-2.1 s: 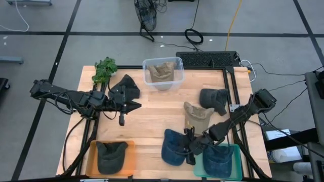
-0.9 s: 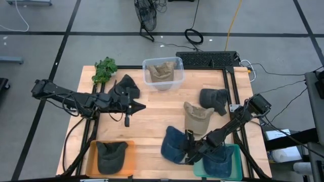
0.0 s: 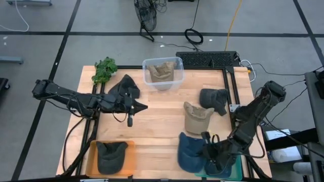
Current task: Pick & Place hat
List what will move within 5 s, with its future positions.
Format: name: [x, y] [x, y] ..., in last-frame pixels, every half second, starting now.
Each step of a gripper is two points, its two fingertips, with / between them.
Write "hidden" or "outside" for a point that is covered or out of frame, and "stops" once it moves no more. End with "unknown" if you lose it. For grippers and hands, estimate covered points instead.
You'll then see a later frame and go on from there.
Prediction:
blue cap: [192, 153] [217, 163] [217, 164] [217, 162] [219, 160] [219, 160] [219, 160] [219, 160] [219, 160] [219, 160] [219, 157]
robot's right gripper: [197, 156]/[197, 156] [220, 175]/[220, 175] [222, 173]/[222, 173] [221, 166]/[221, 165] [226, 163]/[226, 161] [223, 155]/[223, 155] [215, 165]/[215, 164] [201, 151]/[200, 151] [203, 168]/[203, 168] outside [222, 176]/[222, 176]

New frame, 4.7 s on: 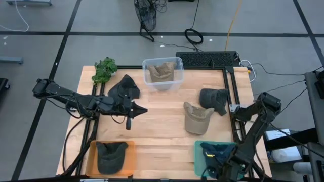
robot's left gripper: [148, 110]/[148, 111] [148, 110]/[148, 111] [148, 110]/[148, 111] [148, 110]/[148, 111] [148, 110]/[148, 111] [148, 110]/[148, 111] [148, 110]/[148, 111] [148, 104]/[148, 105] [148, 107]/[148, 107] [149, 106]/[149, 107] [150, 104]/[151, 104]
robot's right gripper: outside [221, 173]/[221, 173] [220, 178]/[220, 178] [223, 164]/[223, 164] [225, 166]/[225, 166] [223, 167]/[223, 167] [221, 171]/[221, 171] [216, 159]/[216, 159] [189, 128]/[189, 128] [195, 120]/[195, 120] [198, 116]/[198, 116]

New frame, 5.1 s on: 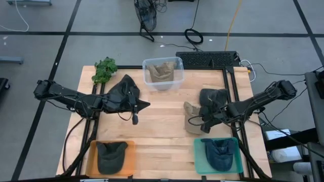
dark grey cap: [214, 100] [214, 100] [214, 100] [214, 100] [214, 100] [214, 100] [208, 104] [198, 111] [188, 118] [186, 121] [186, 123]
tan cap: [197, 118] [197, 118] [197, 118] [197, 118] [197, 118] [197, 118] [194, 122] [188, 128] [183, 135] stops
robot's right gripper: [199, 116]/[199, 116] [203, 111]/[203, 111] [215, 103]/[216, 102] [216, 101]/[219, 99] [215, 102]/[219, 100] [215, 102]/[218, 101] [214, 102]/[214, 102] [202, 104]/[202, 104] [191, 116]/[191, 116] [188, 113]/[188, 113] [184, 120]/[184, 117]

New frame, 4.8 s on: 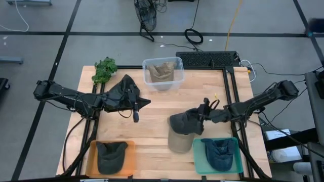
dark grey cap: [186, 122] [186, 123] [186, 123] [186, 123] [186, 123] [186, 123] [183, 120] [167, 126] [158, 136] [160, 135] [161, 133]
robot's left gripper: [151, 101]/[151, 102] [152, 104]/[152, 105] [150, 103]/[150, 104] [141, 104]/[140, 105] [139, 110]/[139, 111] [139, 110]/[139, 110] [139, 109]/[139, 110] [140, 112]/[140, 113] [145, 111]/[144, 112] [147, 113]/[146, 119] [156, 126]/[154, 135]
robot's right gripper: [189, 112]/[189, 111] [181, 124]/[180, 120] [175, 101]/[176, 99] [187, 125]/[188, 124] [184, 122]/[188, 117] [186, 124]/[189, 120] [190, 121]/[190, 121] [171, 125]/[171, 125] [162, 140]/[162, 140] [168, 131]/[168, 128] [181, 137]/[181, 130]

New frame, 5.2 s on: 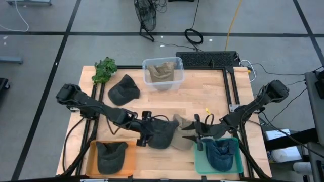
dark grey cap: [161, 133] [161, 133] [161, 130] [152, 133] [125, 151] [110, 163] [108, 165] [110, 163] [112, 157] [112, 155] [113, 154]
tan cap: [184, 132] [184, 132] [184, 131] [185, 125] stops
orange tray: [111, 158] [111, 158] [111, 158] [111, 158] [111, 158] [111, 158] [111, 158] [111, 158] [112, 154] stops
robot's left gripper: [155, 127]/[154, 135] [159, 129]/[158, 136] [158, 129]/[157, 130] [150, 132]/[150, 132] [120, 155]/[119, 155] [103, 169]/[103, 169] [105, 169]/[105, 169] [107, 166]/[107, 166] [110, 157]/[110, 158] [111, 156]/[111, 156] [109, 153]/[109, 153]
robot's right gripper: [182, 137]/[182, 131] [186, 142]/[185, 137] stops

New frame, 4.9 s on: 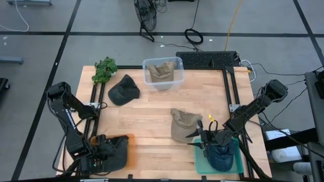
robot's left gripper: [109, 154]/[109, 154] [112, 148]/[112, 149] [107, 150]/[108, 156] [115, 160]/[116, 164] [112, 166]/[112, 167] [110, 165]/[111, 165] [108, 161]/[108, 162] [106, 163]/[106, 164] [102, 164]/[103, 165] [106, 155]/[106, 156] [107, 151]/[108, 152]

